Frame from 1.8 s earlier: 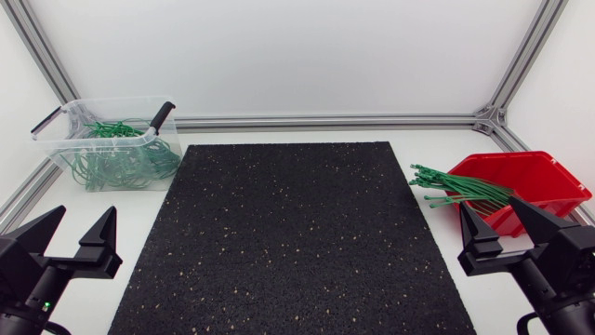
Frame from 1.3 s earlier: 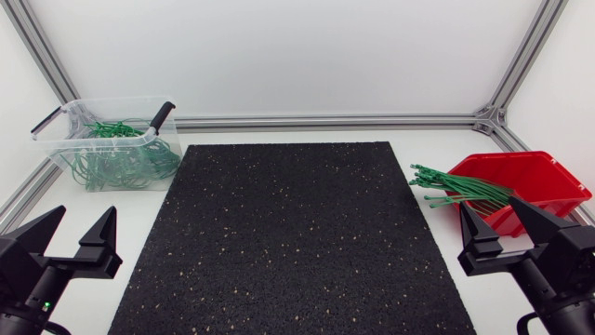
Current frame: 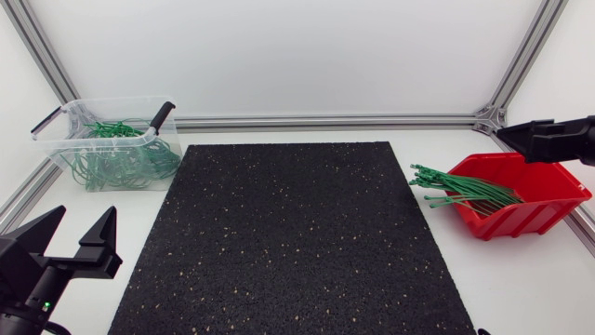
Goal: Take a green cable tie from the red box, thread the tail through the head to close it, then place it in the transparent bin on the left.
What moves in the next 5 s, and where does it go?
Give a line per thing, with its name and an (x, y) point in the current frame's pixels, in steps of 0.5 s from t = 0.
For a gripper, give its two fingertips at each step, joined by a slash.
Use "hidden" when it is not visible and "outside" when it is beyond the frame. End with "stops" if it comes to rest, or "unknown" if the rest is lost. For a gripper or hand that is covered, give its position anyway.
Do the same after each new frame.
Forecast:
green cable tie: (472, 195) (472, 195) (472, 195) (472, 195) (472, 195) (472, 195) (472, 195) (468, 193) (461, 188) (453, 242) (428, 215)
robot's right gripper: (492, 133)/(537, 129) (474, 180)/(510, 159) (455, 218)/(477, 185) (454, 225)/(468, 202) (456, 211)/(463, 200) (456, 206)/(457, 205) (454, 208)/(454, 208) (461, 178)/(461, 178) (449, 172)/(449, 172) (427, 182)/(427, 182) (406, 177)/(406, 177)

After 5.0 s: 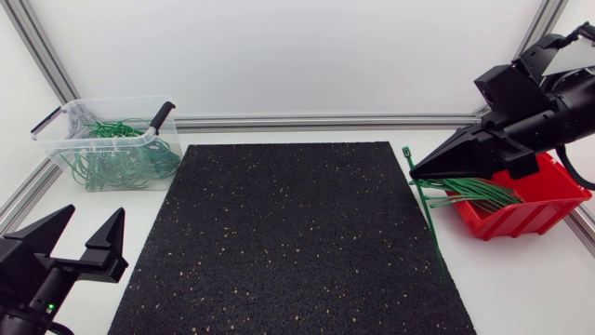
green cable tie: (428, 215) (395, 233) (379, 242) (367, 248) (357, 253) (357, 253) (355, 255) (360, 240) (365, 225) (354, 222) (343, 219)
robot's left gripper: (76, 206)/(128, 210) (90, 209)/(139, 212) (157, 187)/(204, 196) (172, 190)/(218, 199) (172, 194)/(217, 203) (172, 196)/(217, 205) (173, 197)/(218, 206) (182, 197)/(226, 208) (193, 199)/(237, 211) (211, 207)/(253, 214) (257, 225)/(295, 214)
robot's right gripper: (406, 177)/(406, 177) (362, 184)/(362, 184) (326, 177)/(327, 176) (341, 198)/(346, 193) (332, 236)/(338, 227) (332, 243)/(338, 234) (332, 247)/(332, 246) (353, 218)/(353, 218) (347, 216)/(347, 216) (342, 225)/(342, 225) (331, 215)/(331, 215)

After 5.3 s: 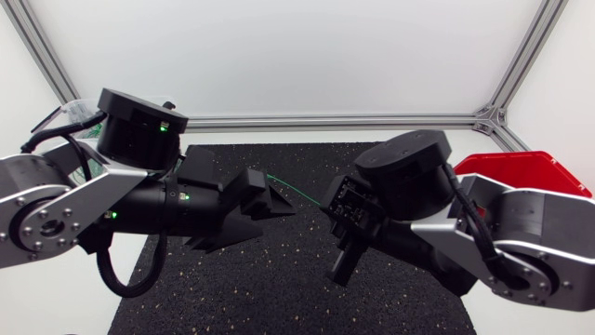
green cable tie: (337, 217) (336, 221) (336, 226) (324, 234) (311, 235) (299, 241) (300, 253) (301, 249) (303, 245) (305, 240) (283, 229)
robot's left gripper: (261, 235)/(297, 212) (265, 211)/(292, 187) (271, 197)/(284, 184) (272, 186)/(273, 185) (269, 167)/(270, 167) (282, 173)/(282, 173) (302, 195)/(302, 195) (306, 203)/(306, 203) (297, 196)/(301, 198) (264, 169)/(284, 184) (260, 154)/(271, 166)
robot's right gripper: (326, 212)/(326, 212) (315, 213)/(315, 213) (310, 214)/(310, 214) (304, 222)/(304, 222) (306, 239)/(316, 217) (310, 237)/(318, 211) (294, 253)/(295, 225) (284, 244)/(284, 224) (282, 233)/(282, 231) (289, 223)/(289, 223) (263, 187)/(263, 187)

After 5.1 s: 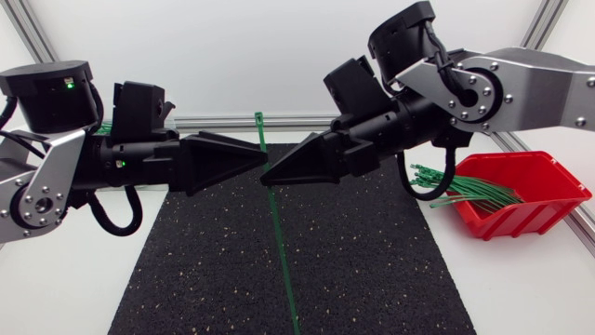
green cable tie: (277, 226) (270, 235) (271, 234) (273, 234) (274, 237) (274, 239) (272, 240) (267, 236) (260, 231) (256, 230) (253, 234)
robot's left gripper: (261, 150)/(269, 160) (256, 162)/(257, 166) (264, 164)/(264, 159) (262, 156)/(263, 150) (262, 152)/(263, 149) (262, 152)/(263, 149) (262, 151)/(263, 150) (263, 151)/(263, 151) (262, 148)/(262, 147) (257, 129)/(257, 129) (258, 140)/(258, 140)
robot's right gripper: (257, 182)/(257, 182) (248, 186)/(248, 186) (250, 188)/(250, 188) (257, 186)/(257, 186) (257, 190)/(257, 190) (255, 192)/(255, 192) (254, 194)/(254, 194) (250, 196)/(250, 196) (266, 194)/(275, 178) (321, 245)/(326, 202) (335, 227)/(337, 175)

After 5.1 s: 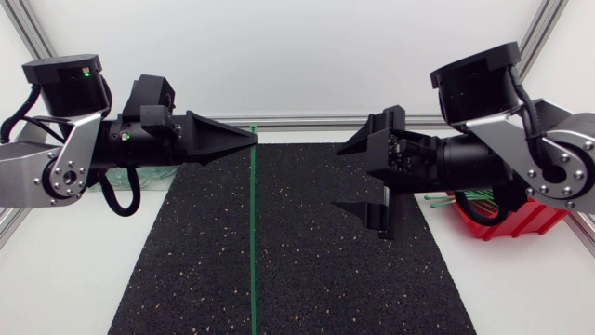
green cable tie: (253, 234) (253, 220) (250, 219) (246, 215) (244, 212) (246, 210) (248, 207) (254, 205) (255, 236) (270, 236) (288, 240)
robot's left gripper: (258, 141)/(258, 141) (259, 120)/(259, 120) (261, 123)/(261, 123) (251, 118)/(251, 118) (250, 118)/(250, 118) (250, 118)/(250, 118) (248, 114)/(248, 114) (246, 130)/(246, 130) (256, 154)/(256, 154) (271, 166)/(272, 166) (281, 163)/(281, 163)
robot's right gripper: (329, 206)/(334, 153) (305, 176)/(294, 123) (268, 218)/(239, 182) (252, 262)/(223, 241) (247, 275)/(231, 266) (241, 277)/(236, 274) (240, 274)/(240, 273) (237, 267)/(237, 267) (233, 308)/(233, 308) (253, 276)/(253, 276) (258, 226)/(258, 226)

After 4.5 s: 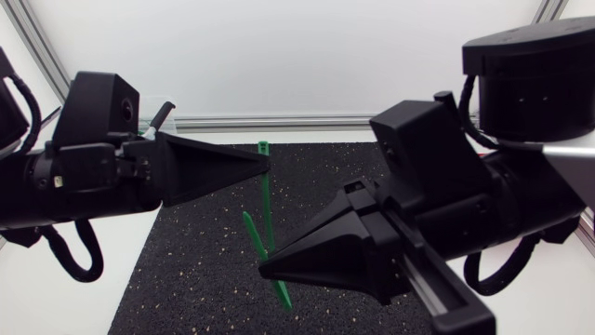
green cable tie: (270, 236) (288, 240) (286, 225) (291, 221) (293, 224) (295, 226) (298, 227) (306, 231) (316, 241) (316, 238) (312, 225)
robot's left gripper: (271, 166)/(272, 166) (281, 163)/(281, 163) (278, 149)/(278, 149) (272, 152)/(273, 152) (274, 152)/(274, 153) (280, 157)/(280, 158) (281, 158)/(281, 158) (293, 166)/(293, 166) (306, 188)/(306, 188) (296, 184)/(296, 184) (291, 178)/(292, 178)
robot's right gripper: (253, 276)/(253, 276) (258, 226)/(258, 226) (254, 196)/(254, 196) (263, 179)/(263, 179) (264, 181)/(264, 181) (267, 187)/(267, 187) (270, 188)/(270, 188) (276, 179)/(276, 179) (283, 175)/(283, 175) (297, 145)/(302, 181) (297, 121)/(301, 158)

